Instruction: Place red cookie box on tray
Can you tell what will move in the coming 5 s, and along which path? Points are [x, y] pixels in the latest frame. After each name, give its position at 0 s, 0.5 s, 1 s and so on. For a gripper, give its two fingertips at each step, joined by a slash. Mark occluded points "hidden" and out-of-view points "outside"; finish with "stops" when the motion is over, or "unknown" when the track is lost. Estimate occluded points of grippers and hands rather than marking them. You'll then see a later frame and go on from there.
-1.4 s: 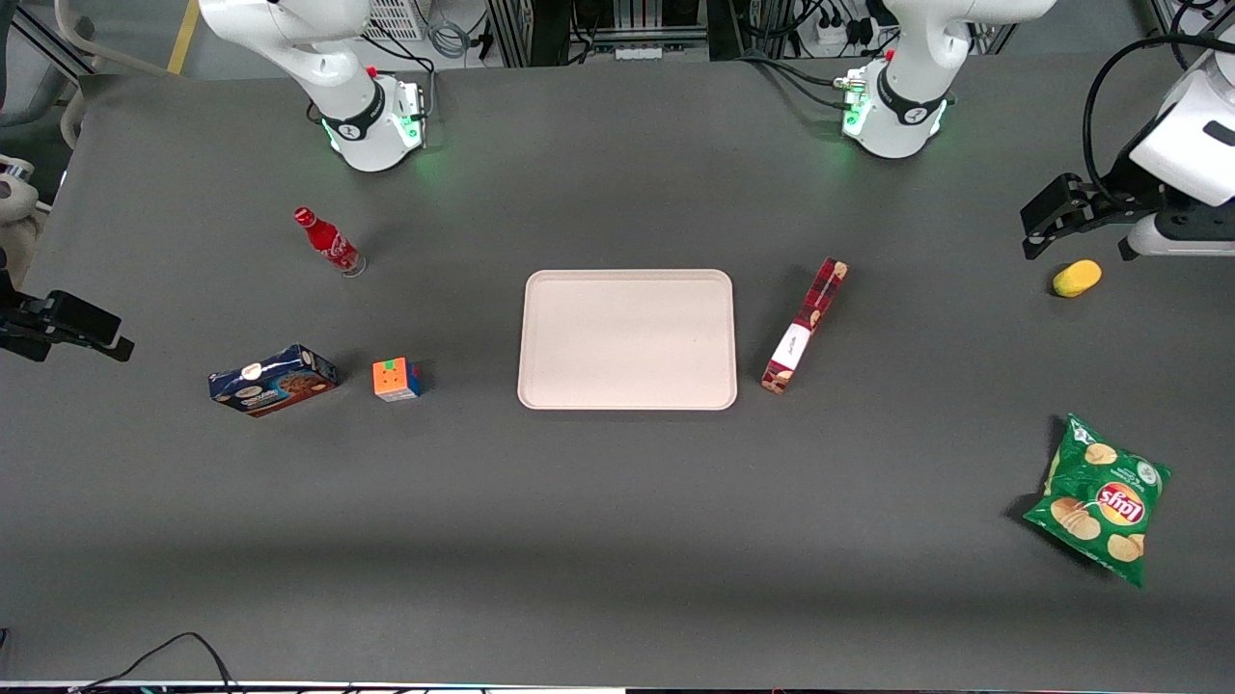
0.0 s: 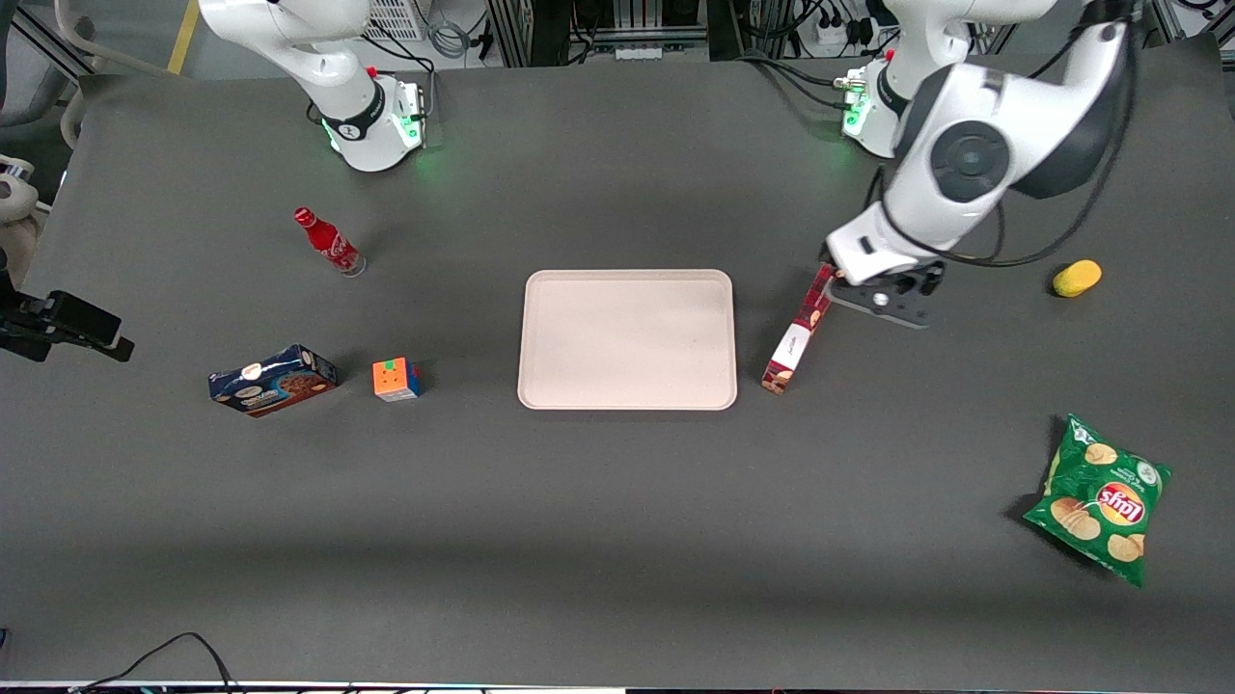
red cookie box: [805, 326] [805, 326] [805, 326] [805, 326] [813, 332] [828, 332] [808, 320] [748, 312] [708, 331] stops
gripper: [838, 270]/[897, 289] [802, 283]/[853, 304] [784, 298]/[831, 320] [781, 306]/[819, 325] [806, 323]/[816, 327] [820, 331]/[829, 334] [825, 317]/[836, 320] [731, 293]/[741, 294] [696, 324]/[705, 324] stops

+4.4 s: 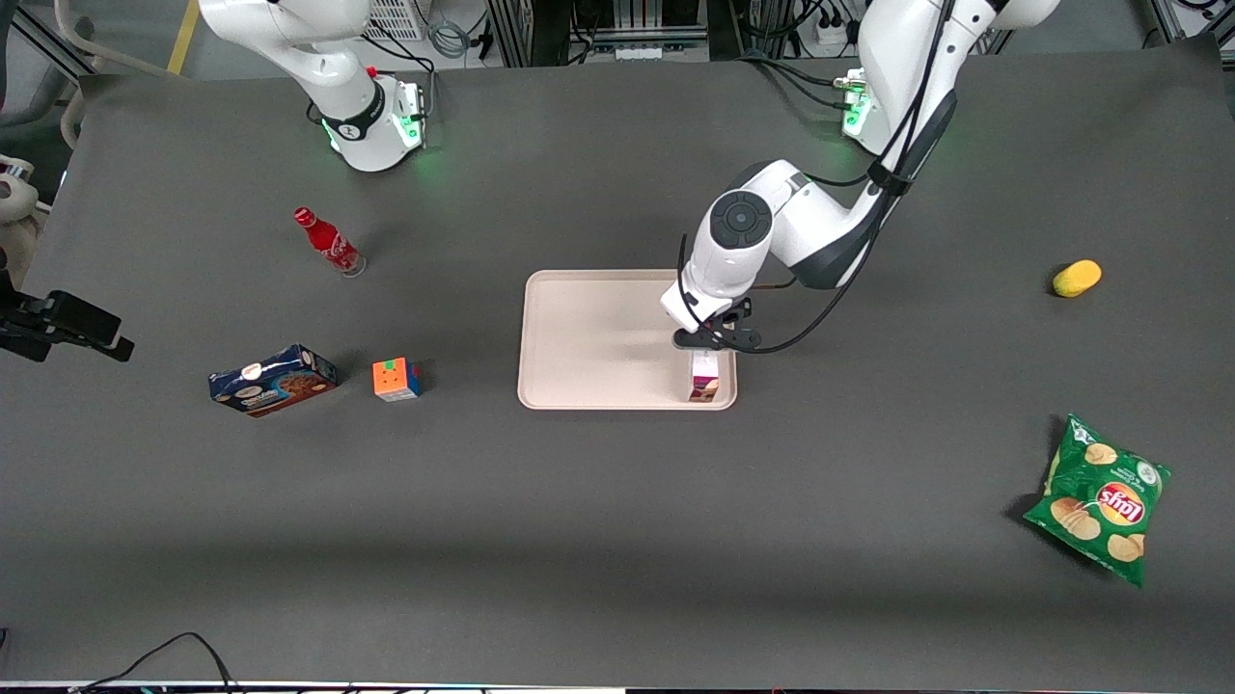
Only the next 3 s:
gripper: [698, 323]/[706, 323] [703, 323]/[711, 324] [704, 329]/[714, 329] [692, 340]/[739, 341] [782, 364]/[846, 363] [963, 327]/[1039, 326] [1071, 246]/[1158, 241]

